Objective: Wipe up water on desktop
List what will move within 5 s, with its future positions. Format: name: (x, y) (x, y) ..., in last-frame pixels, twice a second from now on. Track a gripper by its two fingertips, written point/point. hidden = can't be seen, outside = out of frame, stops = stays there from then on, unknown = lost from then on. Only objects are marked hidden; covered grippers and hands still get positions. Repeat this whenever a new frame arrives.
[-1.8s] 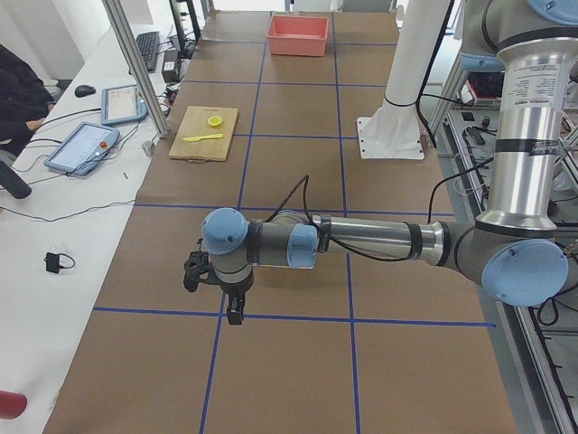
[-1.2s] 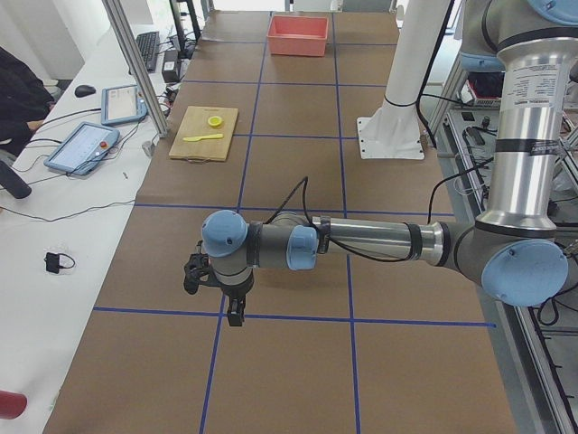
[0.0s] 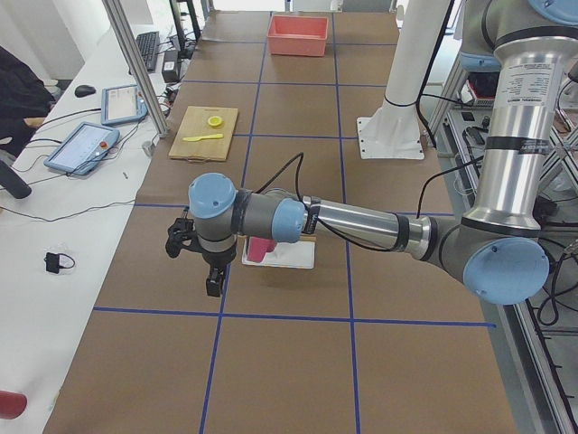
pink cloth: (260, 245) (261, 244) (262, 243) (262, 243) (261, 243) (260, 242) (259, 242) (252, 238) (250, 212) (252, 175) (254, 139)
robot's left gripper: (219, 292)/(227, 260) (223, 268)/(227, 237) (238, 247)/(239, 219) (248, 242)/(248, 217) (251, 244)/(250, 222) (251, 243)/(251, 227) (251, 235)/(251, 233) (242, 231)/(242, 229) (233, 214)/(233, 212) (227, 163)/(226, 162) (242, 129)/(241, 128)

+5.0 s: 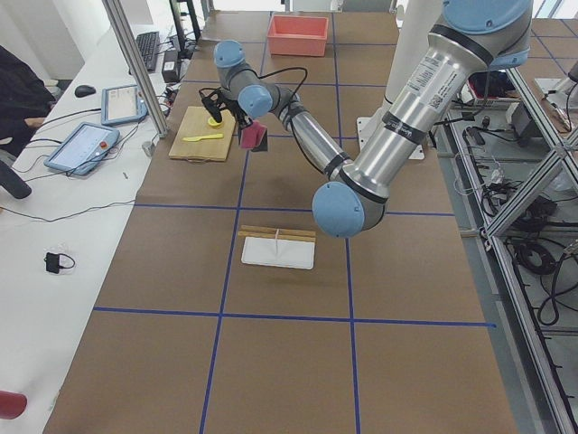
pink cloth: (254, 137) (260, 123) (265, 109) (271, 96) (276, 87) (279, 84) (281, 84) (283, 84) (284, 83) (285, 83) hidden
robot's left gripper: (243, 128)/(242, 127) (256, 110)/(255, 109) (263, 101)/(262, 100) (261, 89)/(260, 88) (266, 81)/(265, 81) (272, 75)/(271, 75) (273, 76)/(272, 75) (273, 77)/(272, 76) (272, 79)/(268, 76) (268, 87)/(252, 74) (251, 109)/(237, 93)
robot's right gripper: (281, 6)/(281, 2) (272, 14)/(266, 11) (272, 34)/(260, 32) (279, 60)/(265, 56) (284, 70)/(270, 65) (287, 75)/(273, 71) (284, 76)/(277, 74) (282, 74)/(280, 73) (282, 74)/(281, 74) (282, 72)/(281, 72) (278, 61)/(277, 61)

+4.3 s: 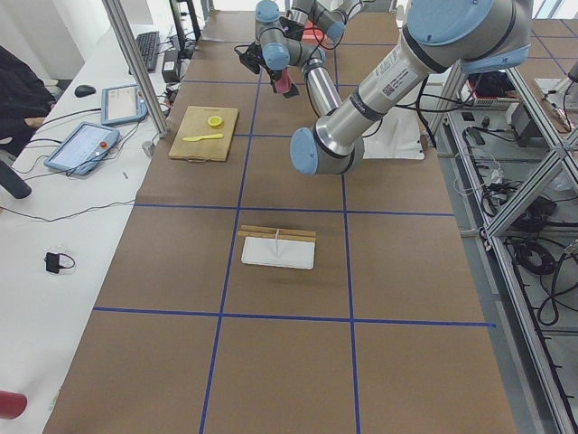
pink cloth: (285, 83) hidden hidden hidden hidden hidden hidden (305, 101) (306, 102) (305, 101) (298, 96)
robot's left gripper: (271, 84)/(258, 74) (256, 102)/(241, 87) (243, 116)/(231, 99) (240, 140)/(234, 122) (236, 161)/(231, 142) (231, 173)/(227, 154) (230, 186)/(227, 167) (227, 192)/(224, 173) (230, 203)/(226, 183) (230, 216)/(229, 195) (235, 237)/(237, 214)
robot's right gripper: (282, 73)/(281, 73) (279, 64)/(279, 64) (277, 60)/(276, 60) (280, 59)/(280, 59) (285, 68)/(285, 67) (287, 80)/(287, 80) (294, 93)/(294, 92) (307, 100)/(306, 100) (315, 103)/(314, 103) (296, 96)/(296, 95) (278, 82)/(277, 82)

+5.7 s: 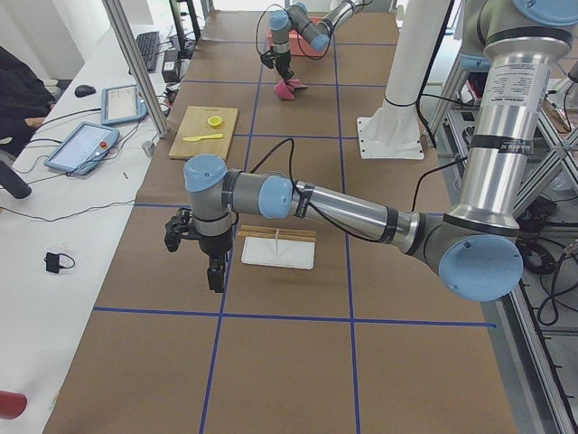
pink cloth: (288, 89) (297, 90) (305, 92) (306, 90) (286, 78) (267, 66) (266, 33) (282, 16) (300, 9) (303, 20) hidden
robot's left gripper: (220, 291)/(224, 263) (217, 299)/(223, 270) (217, 298)/(223, 269) (218, 299)/(224, 270) (219, 299)/(225, 270) (220, 300)/(225, 270) stops
robot's right gripper: (286, 85)/(286, 85) (312, 92)/(311, 92) (318, 94)/(318, 94) (301, 87)/(301, 87) (283, 79)/(283, 79) (265, 64)/(265, 64) (261, 25)/(261, 25) (283, 4)/(283, 3) (298, 3)/(298, 3) (301, 6)/(300, 5) (296, 3)/outside

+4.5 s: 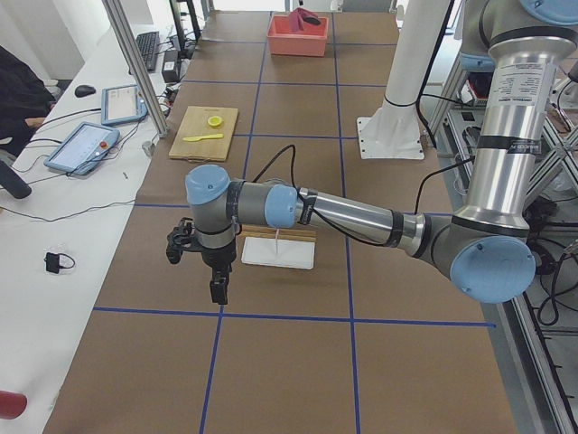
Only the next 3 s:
robot's left gripper: (223, 303)/(228, 273) (222, 303)/(227, 274) (226, 316)/(232, 284) (247, 330)/(250, 296) stops
robot's right gripper: (301, 6)/(300, 5) (297, 4)/outside outside (283, 3)/outside (285, 6)/(287, 1) stops

